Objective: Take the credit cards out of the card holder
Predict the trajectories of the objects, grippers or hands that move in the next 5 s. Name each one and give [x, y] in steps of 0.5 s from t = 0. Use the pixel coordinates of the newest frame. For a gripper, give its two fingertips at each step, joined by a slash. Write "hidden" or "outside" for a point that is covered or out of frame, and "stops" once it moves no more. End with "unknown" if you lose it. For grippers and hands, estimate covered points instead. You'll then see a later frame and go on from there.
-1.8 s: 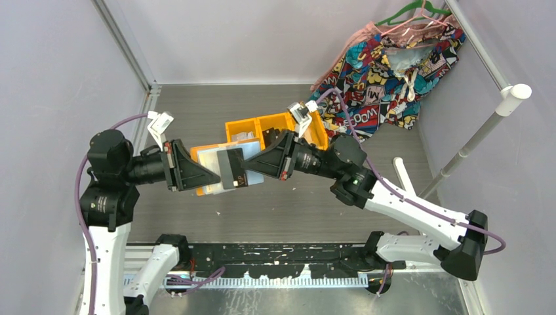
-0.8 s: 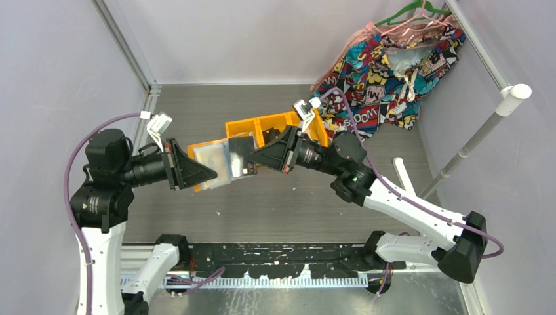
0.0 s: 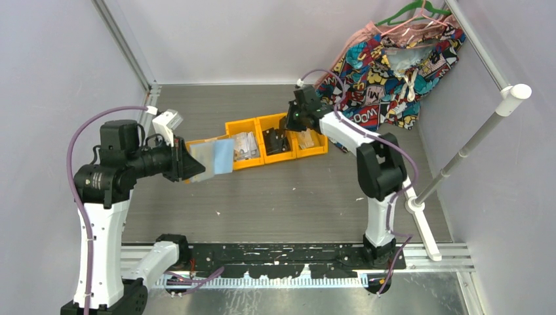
orange card holder: [208, 158] [210, 161] [213, 168] [218, 175] [221, 180] [221, 180] [220, 179] [219, 180] [219, 181] [221, 184] [223, 188]
robot's left gripper: [202, 166]/[204, 167] [202, 169]/[204, 170] [204, 175]/[206, 176] [205, 184]/[207, 186] [207, 180]/[208, 183] stops
robot's right gripper: [283, 128]/[283, 128] [274, 132]/[277, 132] [262, 119]/[281, 122] [220, 149]/[234, 138] [210, 167]/[218, 156] [215, 169]/[223, 159] [227, 176]/[232, 163] [225, 181]/[233, 170] [218, 184]/[221, 179] [216, 179]/[217, 178] [223, 184]/[223, 184]

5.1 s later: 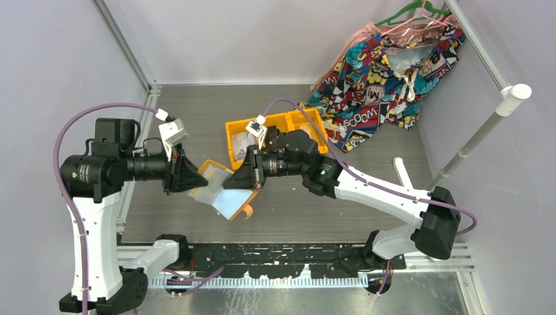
orange card holder: [223, 189] [226, 190] [230, 192] [225, 185] [219, 177] [220, 183] [230, 193] [236, 198] [239, 202] [233, 193] [230, 174]
gold credit card: hidden hidden hidden hidden hidden hidden [215, 190] [219, 195] [220, 198] [219, 190] [220, 173]
robot's left gripper: [207, 178]/[208, 181] [206, 175]/[208, 179] [206, 185]/[207, 189] [206, 185]/[207, 186] [198, 173]/[199, 174] [185, 168]/[187, 169] [207, 188]/[208, 189] [213, 194]/[213, 195] [216, 194]/[217, 197] [220, 194]/[220, 194] [217, 172]/[218, 172]
robot's right gripper: [224, 184]/[225, 184] [227, 185]/[228, 185] [229, 187]/[229, 186] [229, 188]/[230, 188] [225, 187]/[232, 175] [211, 164]/[232, 152] [232, 185]/[244, 163] [230, 197]/[231, 187] [230, 197]/[230, 196] [228, 196]/[228, 194] [241, 163]/[251, 153]

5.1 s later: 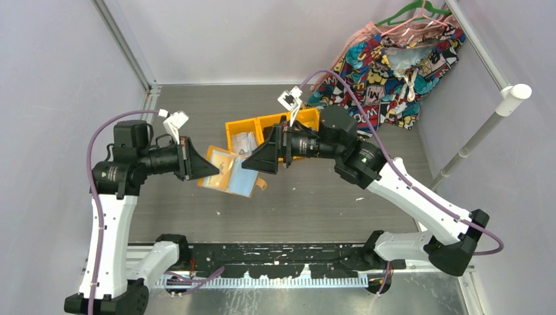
orange card holder: [229, 171] [224, 158] [224, 154] [223, 158] [225, 164] [223, 165] [219, 162] stops
gold credit card: [220, 171] [215, 158] [215, 153] [214, 153] [214, 158] [213, 158] [209, 156] stops
robot's left gripper: [217, 169]/[218, 169] [212, 155]/[213, 155] [214, 153]/[215, 153] [213, 150]/[214, 150] [213, 154]/[214, 154] [211, 155]/[212, 155] [209, 153]/[210, 153] [208, 153]/[209, 152] [210, 156]/[211, 155] [210, 156]/[211, 155] [209, 152]/[209, 151]
robot's right gripper: [242, 163]/[252, 153] [232, 164]/[240, 165] [221, 161]/[226, 163] [220, 164]/[220, 164] [223, 165]/[223, 165] [225, 160]/[227, 163] [216, 162]/[217, 164] [215, 163]/[215, 164] [220, 164]/[220, 164] [224, 164]/[224, 165] [215, 158]/[217, 161]

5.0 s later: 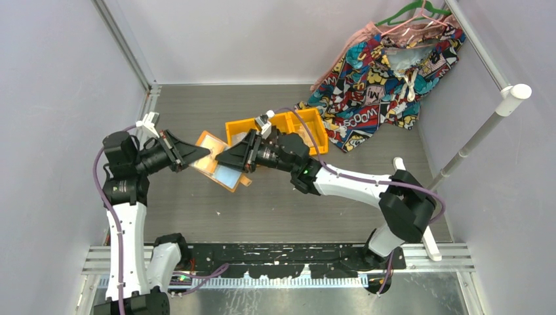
robot's left gripper: [209, 151]/[209, 151] [206, 145]/[206, 144] [203, 144]/[203, 143] [209, 151]/[209, 149] [210, 151]/[210, 150] [210, 153]/[210, 152] [211, 156]/[211, 154] [212, 158]/[212, 157] [211, 160]/[212, 159] [211, 161]/[211, 161] [212, 164]/[212, 163]
robot's right gripper: [215, 158]/[217, 161] [211, 156]/[212, 159] [210, 153]/[211, 154] [214, 148]/[214, 148] [220, 145]/[220, 149] [213, 143]/[214, 147] [209, 144]/[209, 144] [218, 149]/[218, 149] [218, 148]/[219, 151] [210, 141]/[211, 144] [211, 146]/[211, 146]

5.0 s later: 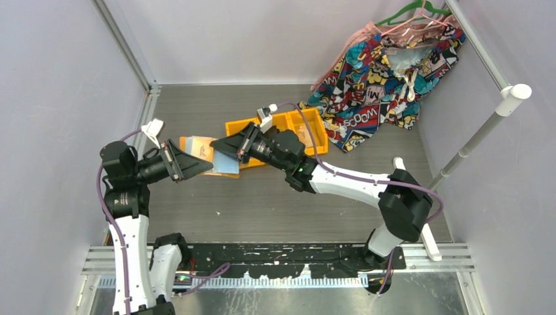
orange card holder: [209, 157] [214, 159] [209, 155] [206, 153] [212, 166] [214, 168] [226, 173] [227, 173] [227, 174] [235, 177] [240, 183]
gold credit card: [202, 154] [213, 157] [226, 154] [263, 139] [311, 131] [306, 136] [306, 137] [306, 137] hidden [306, 137] [306, 137]
robot's left gripper: [212, 164]/[212, 163] [210, 159]/[210, 158] [205, 154]/[205, 153] [200, 153]/[201, 153] [207, 171]/[208, 172] [208, 170]/[208, 171] [219, 174]/[219, 175] [221, 174]/[221, 175] [218, 169]/[221, 178] [214, 158]/[214, 159] [214, 172]/[214, 182]
robot's right gripper: [211, 145]/[211, 145] [223, 150]/[223, 150] [234, 150]/[234, 151] [280, 131]/[280, 131] [320, 124]/[321, 125] [307, 124]/[314, 126] [267, 111]/[280, 109] [228, 170]/[231, 163] [225, 162]/[226, 162] [233, 167]/[234, 166] [234, 172]/[235, 171]

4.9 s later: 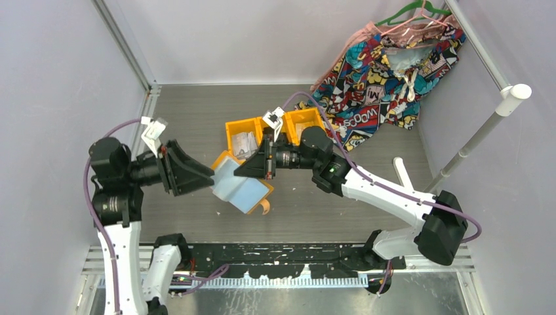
orange card holder: [241, 183] [237, 183] [234, 183] [231, 178] [229, 177] [231, 181] [233, 181] [231, 183] [228, 190] [229, 195] [223, 188]
robot's left gripper: [214, 171]/[214, 178] [206, 165]/[215, 180] [209, 176]/[210, 178] [209, 176]/[210, 177] [209, 176]/[210, 177] [211, 174]/[211, 175] [212, 171]/[212, 172] [210, 167]/[216, 178] [212, 168]/[213, 169] [213, 182]/[214, 184] [208, 180]/[209, 182]
robot's right gripper: [235, 172]/[235, 171] [232, 173]/[233, 172] [228, 173]/[228, 172] [225, 168]/[238, 159] [222, 159]/[242, 151] [231, 172]/[248, 162] [230, 173]/[234, 171] [231, 174]/[232, 174] [231, 181]/[231, 181] [226, 186]/[227, 185] [223, 170]/[238, 155]

